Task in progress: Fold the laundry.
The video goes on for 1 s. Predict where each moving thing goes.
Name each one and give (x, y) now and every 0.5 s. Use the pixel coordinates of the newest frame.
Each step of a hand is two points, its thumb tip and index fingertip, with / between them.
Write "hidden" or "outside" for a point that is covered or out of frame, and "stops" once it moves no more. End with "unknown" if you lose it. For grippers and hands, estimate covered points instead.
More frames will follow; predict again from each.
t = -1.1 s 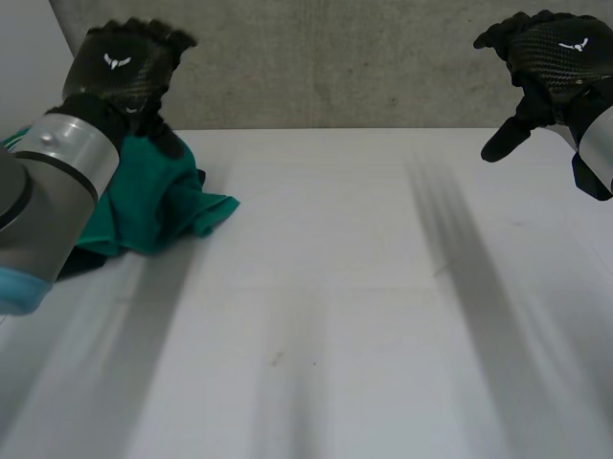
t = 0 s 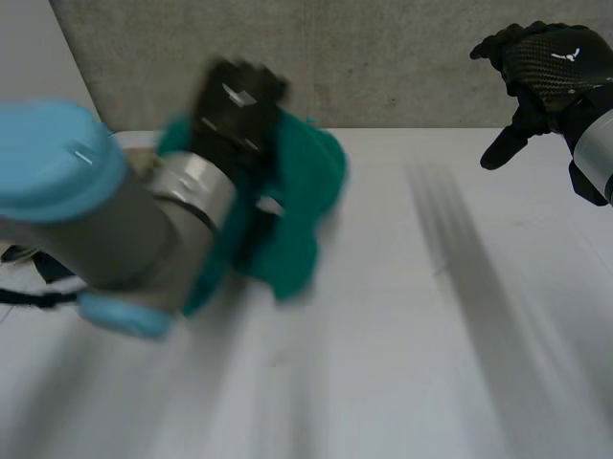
green cloth: (251, 203) (341, 303) (333, 312)
gray cloth: (235, 206) (284, 249) (274, 249)
left robot hand: (271, 159)/(285, 88) (275, 267)/(301, 170) (223, 286)/(250, 203)
right robot hand: (485, 165)/(472, 55) (464, 229)/(431, 133) (413, 289)/(377, 219)

